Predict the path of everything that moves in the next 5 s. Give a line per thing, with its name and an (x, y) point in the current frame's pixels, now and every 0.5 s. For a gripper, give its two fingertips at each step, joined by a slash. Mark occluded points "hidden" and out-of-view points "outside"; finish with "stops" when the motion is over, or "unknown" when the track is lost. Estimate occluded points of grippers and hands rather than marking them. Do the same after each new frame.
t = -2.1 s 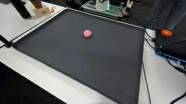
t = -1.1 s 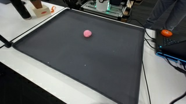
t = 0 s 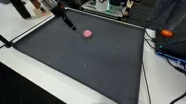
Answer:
gripper: (72, 25)/(75, 29) (71, 30)/(76, 35) (73, 33)/(81, 38) (76, 35)/(87, 37) (81, 38)/(93, 37) (86, 40)/(97, 36) (86, 39)/(95, 32) (89, 37)/(96, 29) (90, 37)/(98, 28) (88, 37)/(98, 30) (81, 38)/(93, 35)

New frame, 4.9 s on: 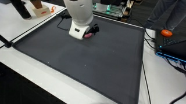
gripper: (82, 38)/(93, 34) (75, 36)/(87, 36) (72, 34)/(81, 37) (71, 32)/(77, 37) (74, 27)/(76, 34) (79, 26)/(78, 33) (81, 26)/(77, 33) (82, 25)/(80, 32) (82, 20)/(83, 28) (81, 18)/(85, 25) (82, 18)/(87, 26)

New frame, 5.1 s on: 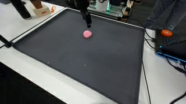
gripper: (85, 20)/(89, 27) (88, 24)/(92, 32) (87, 29)/(91, 36) (88, 33)/(90, 36) (89, 34)/(89, 35) (88, 34)/(89, 34) (88, 32)/(90, 35) (88, 27)/(92, 34) (89, 23)/(91, 29) (85, 21)/(83, 27) (84, 22)/(81, 28)

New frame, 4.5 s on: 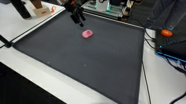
gripper: (85, 21)/(83, 26) (84, 22)/(81, 28) (84, 25)/(80, 31) (83, 27)/(80, 33) (83, 28)/(80, 34) (81, 28)/(82, 35) (79, 29)/(84, 36) (78, 31)/(87, 37) (81, 35)/(92, 38) (84, 36)/(96, 37) (87, 37)/(97, 34)

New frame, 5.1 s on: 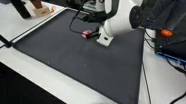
gripper: (87, 37)/(97, 34) (89, 38)/(97, 33) (91, 37)/(98, 31) (91, 36)/(98, 31) (90, 36)/(97, 31) (88, 36)/(97, 32) (86, 37)/(97, 34) (80, 35)/(92, 36) (78, 34)/(88, 37) (75, 34)/(83, 39) (76, 32)/(80, 39)

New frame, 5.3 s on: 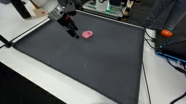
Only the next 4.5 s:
gripper: (77, 30)/(78, 38) (79, 27)/(79, 35) (79, 23)/(81, 30) (82, 15)/(89, 21) (87, 11)/(100, 14) (88, 11)/(103, 11) (88, 12)/(102, 12) (87, 24)/(100, 21) (83, 30)/(94, 28) (81, 34)/(92, 31)

